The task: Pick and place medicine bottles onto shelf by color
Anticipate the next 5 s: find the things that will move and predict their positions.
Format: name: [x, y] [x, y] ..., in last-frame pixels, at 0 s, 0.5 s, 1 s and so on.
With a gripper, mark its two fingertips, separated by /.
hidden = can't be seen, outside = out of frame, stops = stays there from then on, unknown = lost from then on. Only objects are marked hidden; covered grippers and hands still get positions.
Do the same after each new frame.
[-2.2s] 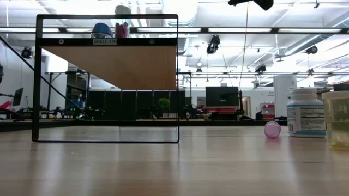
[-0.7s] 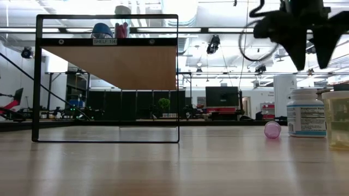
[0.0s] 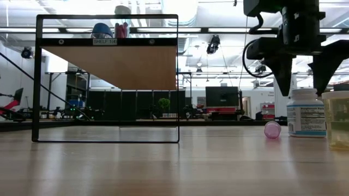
white supplement bottle with blue label: [306, 113] [308, 113] [281, 66] [232, 33] [176, 21] [165, 27] [163, 28] [164, 28] [163, 29] [157, 29] [152, 29]
robot's right gripper: [288, 95]/[318, 95] [297, 97]/[313, 97] [284, 52]/[295, 54] outside/[231, 11] [177, 1]/[177, 10] [173, 17]/[172, 24] [170, 15]/[167, 23] outside/[177, 5] [188, 23]/[187, 23] [174, 30]/[174, 30] [173, 25]/[173, 25]

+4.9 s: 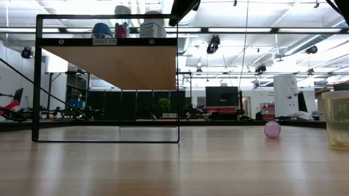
white supplement bottle with blue label: [153, 29] [146, 30] [140, 30] stops
robot's right gripper: [173, 27]/[173, 27] [162, 32]/[162, 32] [159, 31]/[159, 31] outside outside [250, 37]/[250, 37] [288, 73]/[272, 77] [265, 93]/[274, 98] [263, 108]/[280, 112] [263, 121]/[282, 124] [270, 133]/[285, 134]

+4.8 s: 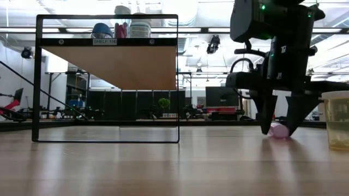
robot's right gripper: [267, 134]/[287, 135] [271, 131]/[281, 132] [225, 32]/[229, 37] outside outside outside outside outside outside outside outside

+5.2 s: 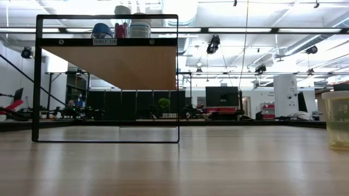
robot's left gripper: outside outside [103, 13]/[100, 8] [99, 23]/[97, 19] [99, 29]/[96, 23] [100, 31]/[97, 24] [100, 27]/[96, 16] [101, 2]/outside outside outside outside
robot's right gripper: outside outside outside outside outside outside outside outside outside/[290, 2] [321, 49]/[334, 60] [330, 91]/[348, 97]

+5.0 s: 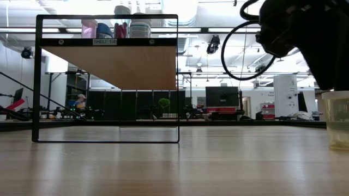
yellow pill bottle: [342, 120] [342, 120] [342, 120] [342, 120] [342, 120] [342, 120] [338, 118] [266, 57] [207, 25] [179, 31] [174, 35]
robot's right gripper: [330, 91]/[348, 97] [337, 101]/outside [285, 40]/[294, 49] outside/[231, 9] [296, 20]/[306, 31] [321, 91]/[341, 99] [337, 101]/outside [279, 42]/[287, 50] [197, 2]/[203, 11] [174, 29]/[179, 35] [174, 30]/[180, 36]

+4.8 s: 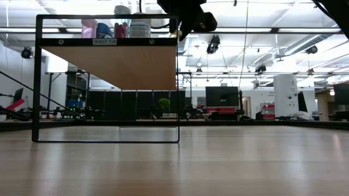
yellow pill bottle: [174, 36] [173, 34] [166, 35] [162, 36] stops
robot's left gripper: outside outside outside outside outside outside outside outside [88, 4]/[88, 4] [89, 23]/[89, 23] [90, 28]/[90, 28]
robot's right gripper: [175, 34]/[180, 39] [175, 31]/[181, 38] [163, 28]/[172, 38] outside outside outside outside outside/[217, 3] outside [251, 1]/[250, 5] outside

